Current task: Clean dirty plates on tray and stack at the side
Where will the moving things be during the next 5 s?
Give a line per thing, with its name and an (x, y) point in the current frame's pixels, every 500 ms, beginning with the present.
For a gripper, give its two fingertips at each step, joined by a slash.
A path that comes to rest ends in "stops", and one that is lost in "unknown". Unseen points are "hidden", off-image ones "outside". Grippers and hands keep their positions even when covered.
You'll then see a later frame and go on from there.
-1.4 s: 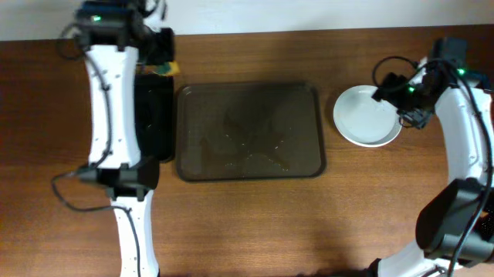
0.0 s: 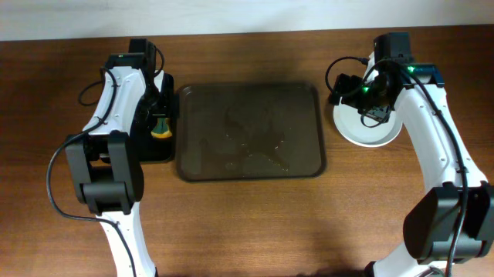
robot's left gripper: (142, 118)/(175, 117) (115, 76)/(157, 73) (100, 84)/(147, 81) (100, 84)/(147, 81) (100, 84)/(147, 81) (100, 84)/(148, 81) (100, 85)/(148, 82) (100, 85)/(148, 82) (100, 85)/(148, 82) (96, 78)/(145, 74) (76, 103)/(132, 101)
robot's right gripper: (330, 98)/(362, 111) (335, 94)/(369, 106) (371, 106)/(418, 115) (384, 126)/(435, 136) (394, 126)/(448, 136) (386, 133)/(437, 137) (357, 160)/(398, 160) (348, 167)/(387, 166) stops

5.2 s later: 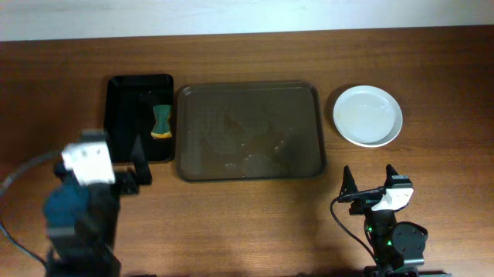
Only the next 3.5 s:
robot's left gripper: (84, 140)/(137, 137) (102, 171)/(150, 169) (114, 177)/(158, 177) stops

